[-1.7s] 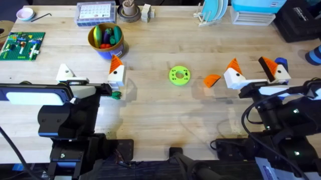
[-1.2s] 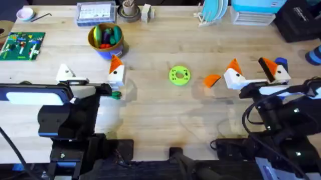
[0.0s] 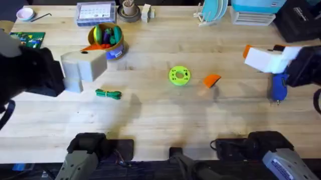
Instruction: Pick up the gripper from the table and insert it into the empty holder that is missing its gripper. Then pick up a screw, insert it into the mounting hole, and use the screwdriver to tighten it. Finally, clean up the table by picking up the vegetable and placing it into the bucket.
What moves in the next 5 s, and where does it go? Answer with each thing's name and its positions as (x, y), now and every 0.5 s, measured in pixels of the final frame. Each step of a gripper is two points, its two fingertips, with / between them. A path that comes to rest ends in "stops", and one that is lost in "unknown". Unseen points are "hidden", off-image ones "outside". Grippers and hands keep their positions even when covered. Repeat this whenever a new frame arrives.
left gripper: (90, 59)/(104, 48) (100, 75)/(114, 74) (105, 84)/(118, 88) (101, 82)/(113, 86) (104, 73)/(116, 74) (114, 54)/(127, 51) (130, 47)/(147, 37) (140, 49)/(159, 39) (141, 57)/(159, 48) (138, 37)/(156, 24) (125, 30)/(162, 7)

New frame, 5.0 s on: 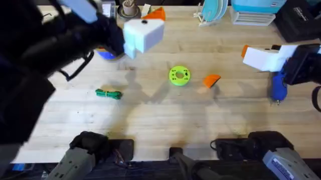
left gripper: (125, 30)/(162, 7) (112, 43)/(156, 40) (103, 54)/(151, 67) (109, 62)/(153, 73) (121, 68)/(160, 87) (136, 73)/(170, 103) (136, 73)/(170, 105) (138, 74)/(170, 109) (140, 74)/(171, 112) stops
right gripper: (242, 54)/(248, 59) (242, 54)/(248, 59) (242, 54)/(248, 59) (242, 54)/(248, 59) (242, 54)/(248, 59) (242, 54)/(248, 59) (242, 54)/(248, 59) (242, 54)/(248, 59) (237, 58)/(243, 62) (213, 77)/(219, 75) (207, 82)/(213, 76)

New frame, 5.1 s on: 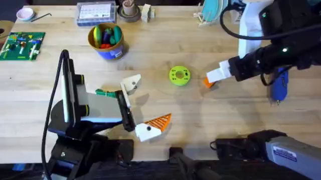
orange gripper finger: (212, 80) (212, 80) (224, 66) (237, 52) (224, 52) (182, 74) (160, 85) (153, 88) (149, 89) (147, 88) (144, 85)
right gripper: (207, 82)/(213, 76) (209, 85)/(213, 78) (223, 69)/(226, 63) (237, 52)/(240, 48) (225, 51)/(228, 48) (188, 73)/(188, 74) (167, 83)/(168, 88) (160, 85)/(163, 90) (156, 86)/(160, 92) (154, 85)/(157, 90) (151, 82)/(154, 88)

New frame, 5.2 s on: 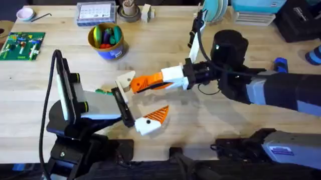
left gripper: (135, 71)/(169, 105) (138, 73)/(170, 111) (139, 74)/(170, 113) (139, 73)/(170, 112) (138, 73)/(169, 112) (137, 72)/(169, 110) (159, 85)/(171, 118) (162, 89)/(172, 122) stops
right gripper: (148, 82)/(152, 87) (146, 83)/(150, 89) (144, 82)/(148, 88) (143, 81)/(147, 87) (141, 80)/(145, 86) (139, 80)/(144, 86) (145, 81)/(148, 88) (157, 70)/(160, 80) (174, 41)/(176, 51) (177, 19)/(187, 28) (180, 45)/(187, 47)

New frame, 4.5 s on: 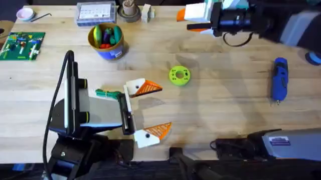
right gripper: (177, 19)/(187, 28) (180, 45)/(187, 47) (182, 71)/(188, 67) (183, 81)/(187, 75) (183, 79)/(186, 74) (183, 77)/(186, 73) stops

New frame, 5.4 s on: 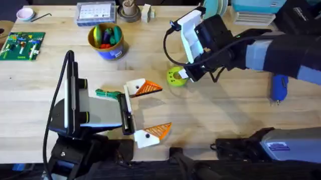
right gripper: (182, 75)/(184, 73) (183, 71)/(185, 69) (171, 50)/(173, 51) (135, 68)/(137, 70) (125, 87)/(127, 88) (127, 86)/(129, 87) (130, 83)/(132, 85) stops

